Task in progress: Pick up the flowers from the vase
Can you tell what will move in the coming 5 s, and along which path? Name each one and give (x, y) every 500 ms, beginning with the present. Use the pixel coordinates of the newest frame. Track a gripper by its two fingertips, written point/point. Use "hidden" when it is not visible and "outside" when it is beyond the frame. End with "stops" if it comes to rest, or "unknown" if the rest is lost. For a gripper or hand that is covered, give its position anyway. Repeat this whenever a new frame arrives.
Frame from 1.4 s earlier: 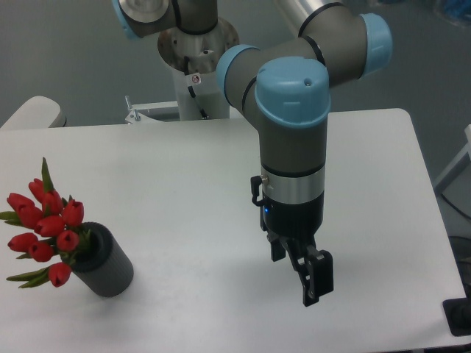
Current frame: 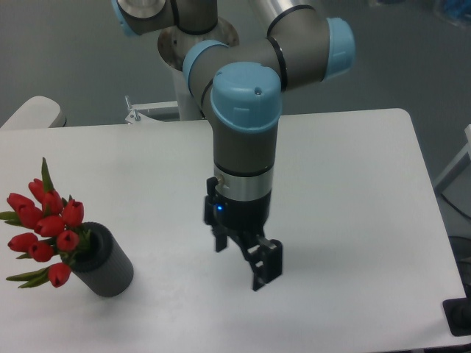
gripper: (257, 285)/(222, 250) (207, 260)/(171, 224) (165, 249)/(134, 211) (141, 239)/(112, 200) (119, 251)/(93, 211) (100, 258)/(78, 217) (88, 256)/(68, 215) (86, 256)/(66, 214) (77, 255)/(59, 213) (69, 249)/(58, 225) (68, 250)/(58, 228)

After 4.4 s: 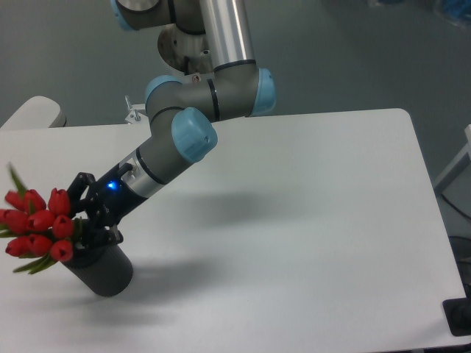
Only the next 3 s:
red tulip bouquet: (42, 227) (40, 227) (40, 224) (39, 218) (37, 205) (35, 190) (52, 199)
gripper: (69, 250)/(59, 224) (67, 250)/(58, 228) (66, 248)/(56, 230) (64, 239)/(53, 222) (54, 225)/(42, 208) (45, 212)/(31, 195) (55, 209)/(39, 192)

